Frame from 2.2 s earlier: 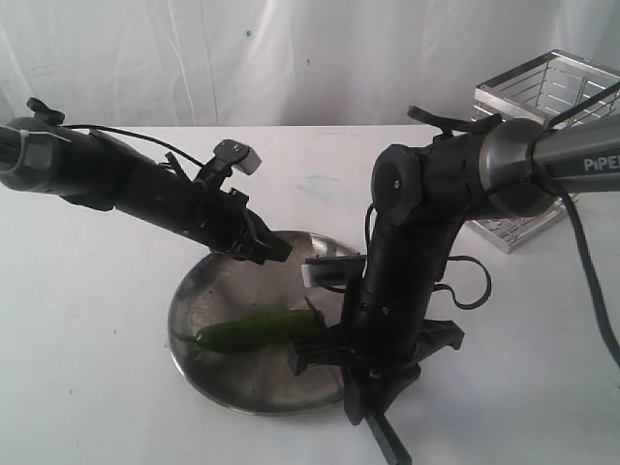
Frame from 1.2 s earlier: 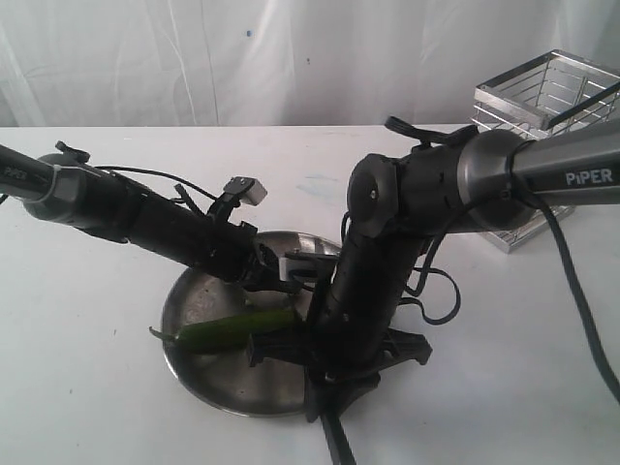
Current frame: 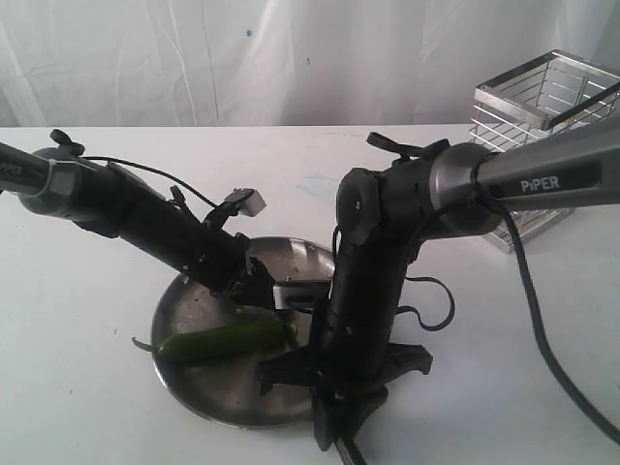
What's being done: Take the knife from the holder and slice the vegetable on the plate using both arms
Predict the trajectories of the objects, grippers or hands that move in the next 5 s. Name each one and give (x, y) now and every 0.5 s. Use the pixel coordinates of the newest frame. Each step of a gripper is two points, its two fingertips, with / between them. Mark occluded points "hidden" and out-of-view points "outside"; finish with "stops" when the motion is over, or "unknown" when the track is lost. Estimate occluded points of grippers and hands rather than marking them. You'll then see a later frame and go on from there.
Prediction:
black knife: (322, 389) (331, 347) (341, 304) (369, 268) (371, 265) (367, 272) (355, 283) (311, 301) (280, 298) (277, 280) (317, 312)
green cucumber: (222, 341) (218, 337) (214, 333) (211, 330) (222, 282) (220, 282) (216, 294) stops
round metal plate: (263, 331) (261, 325) (258, 319) stops
cucumber end piece: (292, 330) (293, 321) (295, 312) (295, 307) (295, 307) (295, 307) (295, 307) (295, 307) hidden (295, 307) (295, 307)
robot's left gripper: (289, 309)/(290, 309) (280, 231)/(281, 231) (224, 151)/(225, 150) (222, 284)/(223, 326) (228, 285)/(237, 306) (222, 270)/(230, 292) (223, 237)/(241, 271) (240, 179)/(242, 179) (255, 188)/(257, 187) (256, 199)/(258, 198) (260, 165)/(262, 165)
robot's right gripper: (320, 450)/(337, 447) (336, 414)/(351, 409) (344, 349)/(357, 344) (376, 297)/(389, 293) (366, 307)/(378, 303) (364, 306)/(376, 302) (348, 320)/(361, 315) (295, 356)/(309, 351) (275, 341)/(289, 336) (273, 310)/(287, 305) (307, 339)/(323, 335)

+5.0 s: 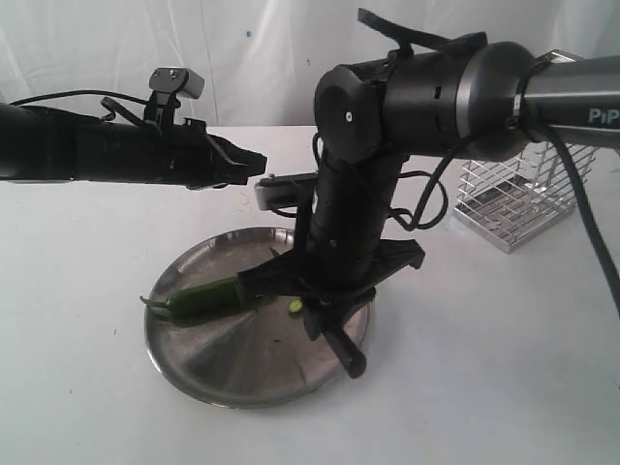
black knife: (317, 312) (290, 317) (286, 319) (288, 318) (286, 319) (283, 322) (284, 329) stops
robot's left gripper: (260, 165)/(262, 165) (262, 181)/(264, 181) (264, 194)/(266, 194) (265, 194)/(267, 194) (264, 194)/(266, 194) (264, 205)/(266, 205) (264, 214)/(266, 214) (264, 208)/(266, 208) (266, 204)/(268, 204) (272, 230)/(274, 228) (263, 245)/(265, 244)
robot's right gripper: (307, 339)/(323, 335) (281, 346)/(297, 343) (279, 347)/(295, 345) (282, 340)/(298, 338) (280, 348)/(296, 346) (275, 345)/(291, 343) (277, 353)/(292, 351) stops

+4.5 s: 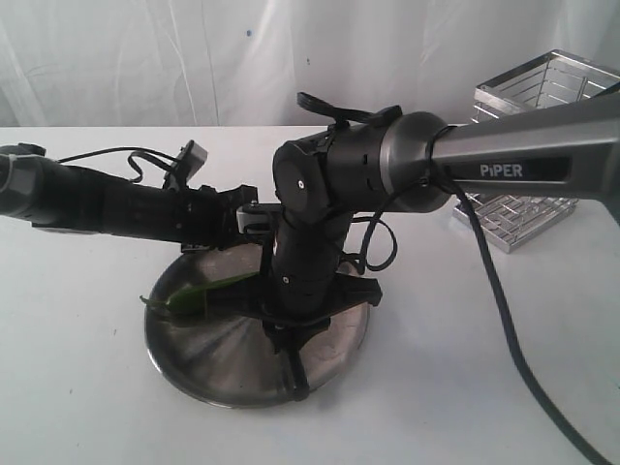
black knife: (281, 327) (280, 330) (279, 332) (278, 337) (284, 350) (300, 337) (315, 307) (317, 284) (306, 276) (295, 280) (294, 280)
green cucumber: (215, 294) (210, 297) (205, 299) (201, 302) stops
round metal plate: (257, 316) (252, 318) (248, 321) (244, 323) (244, 323) (248, 323) stops
thin cucumber slice: hidden hidden hidden hidden hidden (264, 292) (280, 293) stops
robot's left gripper: (272, 230)/(274, 228) (263, 245)/(265, 244) (256, 254)/(258, 253) (254, 258)/(256, 257) (252, 261)/(254, 260) (248, 171)/(250, 171) (199, 95)/(201, 94) (87, 143)/(90, 143) (20, 194)/(24, 192) (26, 225)/(29, 224) (29, 207)/(33, 206)
robot's right gripper: (273, 350)/(288, 349) (273, 350)/(288, 349) (270, 351)/(286, 349) (273, 364)/(289, 361) (273, 392)/(288, 389) (297, 386)/(312, 382) (316, 355)/(330, 351) (311, 321)/(323, 316) (309, 304)/(321, 300) (306, 291)/(326, 283) (395, 199)/(395, 199)

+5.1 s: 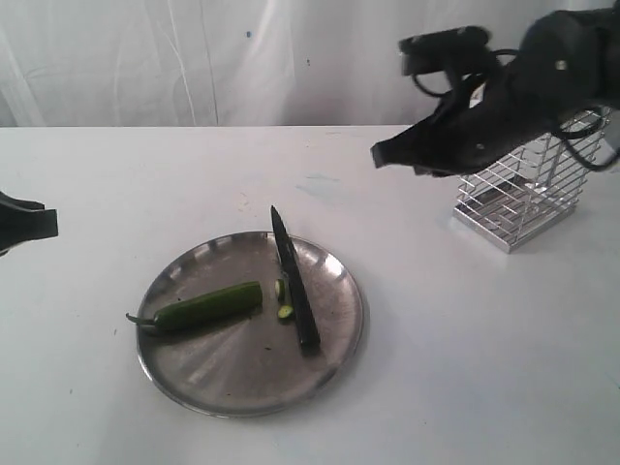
robot's left gripper: (34, 210)/(38, 209) (38, 213)/(42, 212) (38, 213)/(42, 212) (37, 213)/(41, 212) (36, 211)/(40, 211) (36, 211)/(40, 210) outside outside outside outside outside
robot's right gripper: (417, 170)/(417, 170) (538, 195)/(538, 195) outside outside outside outside stops

